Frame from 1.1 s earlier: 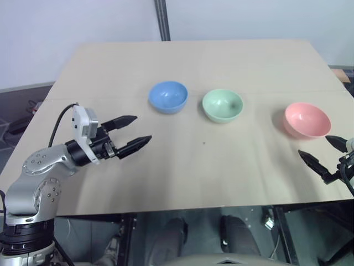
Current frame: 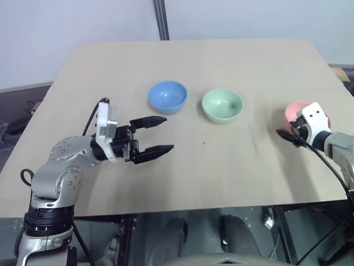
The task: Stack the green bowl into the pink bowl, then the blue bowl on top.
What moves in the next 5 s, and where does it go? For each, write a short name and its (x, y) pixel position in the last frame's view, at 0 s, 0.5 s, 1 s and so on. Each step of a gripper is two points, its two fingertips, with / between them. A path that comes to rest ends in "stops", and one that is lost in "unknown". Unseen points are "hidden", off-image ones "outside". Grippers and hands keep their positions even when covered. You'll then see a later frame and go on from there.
pink bowl: (307, 121) (281, 126) (248, 134) (228, 139) (230, 139) (232, 138) (232, 138) (232, 138) (232, 138) (230, 137) (228, 137)
green bowl: (222, 105) (222, 105) (221, 104) (220, 104) (221, 103) (222, 102) (224, 99) (229, 93) (234, 92) (239, 116) (228, 134)
left gripper: (167, 119)/(174, 146) (166, 121)/(173, 148) (164, 123)/(172, 149) (166, 122)/(174, 146) (179, 108)/(182, 133) (192, 94)/(191, 120) (206, 93)/(201, 114) (214, 98)/(210, 111) (222, 107)/(219, 113) (223, 115)/(219, 124) (201, 80)/(198, 102)
right gripper: (276, 130)/(293, 121) (257, 137)/(268, 127) (230, 147)/(239, 133) (212, 138)/(222, 120) (228, 136)/(243, 116) (243, 134)/(264, 112) (255, 137)/(279, 116) (257, 139)/(284, 119) (263, 142)/(292, 122) (275, 149)/(306, 128) (255, 144)/(280, 121)

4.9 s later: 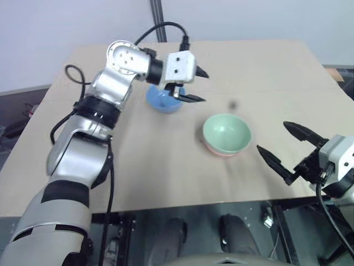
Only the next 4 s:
blue bowl: (168, 97) (168, 97) (168, 97) (166, 97) (166, 96) (189, 93) (227, 100) (239, 111) (233, 124)
left gripper: (209, 77)/(206, 100) (171, 90)/(169, 106) (170, 104)/(168, 110) (174, 95)/(173, 112) (168, 103)/(167, 113) (187, 111)/(186, 117) (216, 121)/(216, 127) (224, 130)/(222, 135) (217, 136)/(213, 142)
right gripper: (257, 145)/(283, 122) (247, 141)/(269, 115) (248, 143)/(270, 118) (248, 142)/(270, 117) (245, 141)/(265, 116) (251, 143)/(272, 119) (264, 150)/(288, 128) (280, 162)/(307, 140) (288, 162)/(320, 136)

